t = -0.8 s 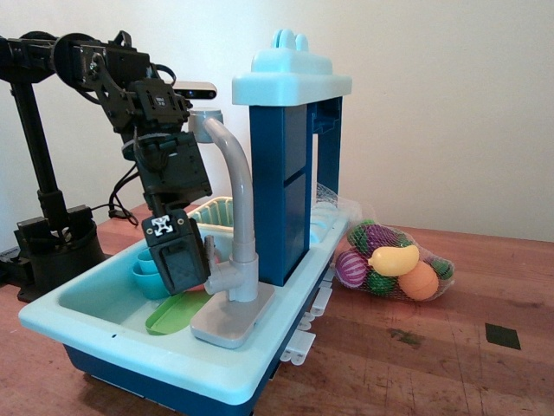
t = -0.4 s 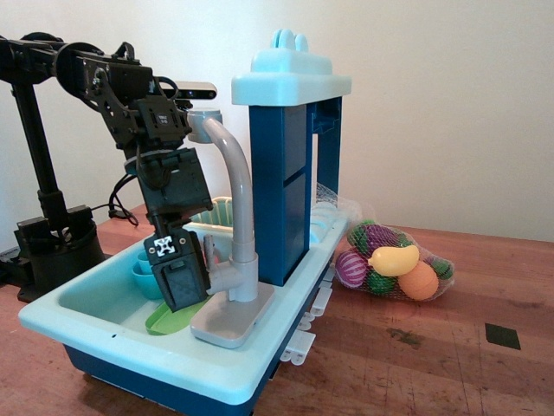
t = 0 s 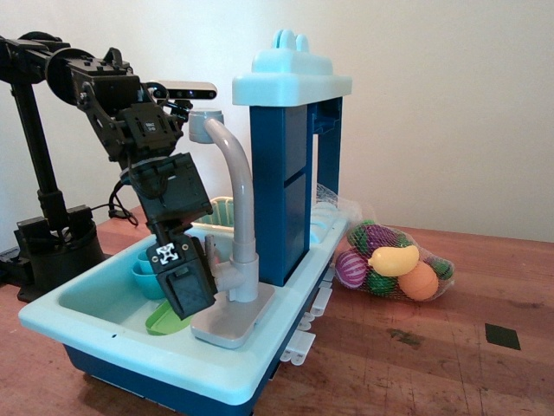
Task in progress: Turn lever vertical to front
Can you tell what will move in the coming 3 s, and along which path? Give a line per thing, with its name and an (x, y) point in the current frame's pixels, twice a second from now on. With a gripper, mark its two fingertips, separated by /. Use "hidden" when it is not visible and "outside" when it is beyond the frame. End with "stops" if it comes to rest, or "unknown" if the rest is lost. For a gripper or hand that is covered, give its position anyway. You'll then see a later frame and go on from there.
black robot gripper: (199, 312)/(207, 298) (217, 281)/(223, 270) (226, 245)/(229, 237) (175, 251)/(182, 243) (151, 272)/(159, 261) (174, 268)/(180, 258) (187, 265)/(192, 257)

